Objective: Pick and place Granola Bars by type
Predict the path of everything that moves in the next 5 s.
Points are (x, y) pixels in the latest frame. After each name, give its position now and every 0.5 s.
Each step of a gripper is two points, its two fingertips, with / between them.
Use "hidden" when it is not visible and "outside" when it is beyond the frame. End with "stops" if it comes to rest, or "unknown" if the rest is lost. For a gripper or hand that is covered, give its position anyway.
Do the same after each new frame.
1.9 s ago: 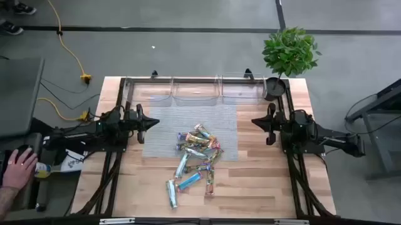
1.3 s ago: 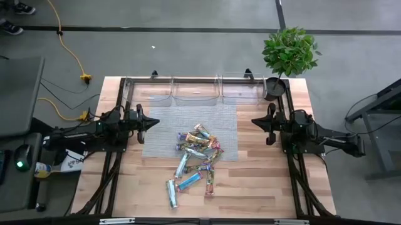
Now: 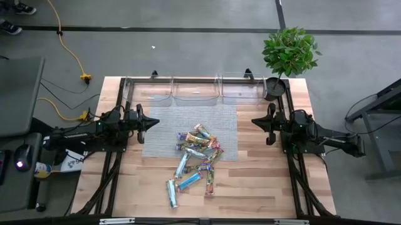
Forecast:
robot's left gripper: (159, 121)/(159, 121) (160, 121)/(160, 121) (159, 121)/(159, 121) (159, 119)/(159, 119) (155, 112)/(155, 112) stops
robot's right gripper: (251, 121)/(251, 121) (251, 121)/(251, 121) (251, 121)/(251, 121) (251, 121)/(251, 121) (257, 109)/(257, 109) (229, 114)/(230, 109) (211, 124)/(215, 117) (204, 135)/(207, 129) (203, 134)/(207, 127) (202, 137)/(206, 130) (203, 137)/(207, 132)

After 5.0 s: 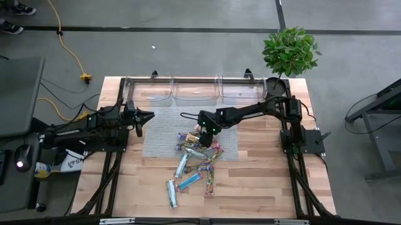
gold granola bar: (205, 133) (205, 133) (202, 126) (179, 89) (158, 78) (155, 77) (154, 96) (151, 96) stops
robot's right gripper: (203, 137)/(207, 132) (205, 136)/(207, 133) (200, 127)/(200, 125) (178, 91)/(179, 89) (158, 82)/(158, 81) (157, 77)/(159, 74) (156, 78)/(159, 73) (173, 110)/(173, 103) (192, 139)/(192, 132) (198, 147)/(199, 139) (201, 144)/(203, 138)

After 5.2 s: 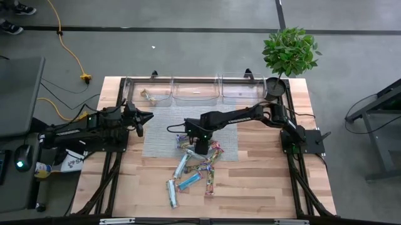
gold granola bar: (198, 140) (198, 134) (182, 108) (167, 81) (158, 83) (155, 96) stops
robot's right gripper: (200, 142)/(201, 138) (196, 135)/(196, 134) (174, 107)/(174, 106) (166, 81)/(166, 80) (159, 85)/(160, 84) (157, 86)/(159, 82) (171, 101)/(172, 95) (196, 137)/(195, 129) (192, 155)/(194, 146) (198, 161)/(201, 153) (199, 161)/(202, 153)

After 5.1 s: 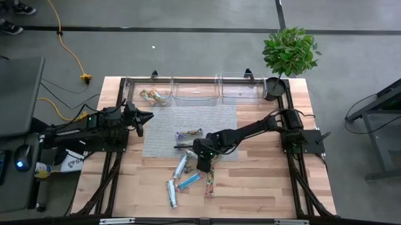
gold and silver granola bar: (195, 156) (194, 160) (192, 160) (189, 158) (189, 158) (189, 159) (189, 159) (184, 137) (181, 125) (170, 103) (156, 86)
pale blue granola bar: (180, 167) (177, 170) (177, 170) (177, 170) (177, 170) (176, 170) (174, 172) stops
robot's right gripper: (199, 162)/(202, 154) (200, 166)/(203, 158) (193, 165)/(195, 157) (188, 159)/(190, 151) (189, 164)/(190, 157) (189, 164)/(191, 158) (188, 162)/(188, 159) (183, 140)/(183, 138) (184, 121)/(184, 119) (177, 103)/(177, 101) (150, 89)/(151, 86)

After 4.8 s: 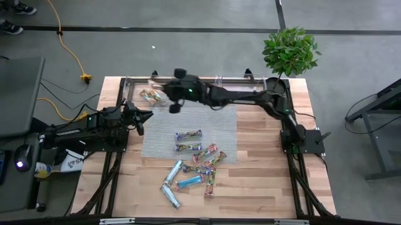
gold and silver granola bar: (158, 86) (152, 86) (156, 74) (155, 77) (159, 88) (161, 91) stops
robot's left gripper: (152, 111)/(153, 113) (152, 111)/(153, 113) (151, 111)/(152, 113) (151, 111)/(152, 113) (151, 111)/(152, 113) (151, 111)/(152, 113) (152, 112)/(153, 114) (153, 114)/(154, 115) (153, 115)/(154, 116) (154, 119)/(155, 120) (152, 123)/(152, 125)
robot's right gripper: (160, 90)/(161, 87) (154, 89)/(155, 88) (159, 77)/(160, 75) (156, 83)/(157, 81) (155, 84)/(157, 79) (160, 100)/(160, 93) (169, 136)/(168, 128) (183, 130)/(183, 129) (232, 111)/(232, 111) (256, 116)/(256, 116) (258, 124)/(258, 124)

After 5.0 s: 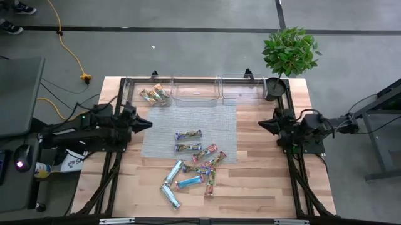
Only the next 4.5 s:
robot's left gripper: (152, 123)/(152, 125) (133, 120)/(133, 120) (114, 113)/(115, 113) (110, 128)/(110, 128) (118, 127)/(118, 127) (124, 120)/(124, 120) (126, 120)/(126, 120) (129, 114)/(129, 114) (128, 114)/(128, 114) (127, 111)/(127, 111)

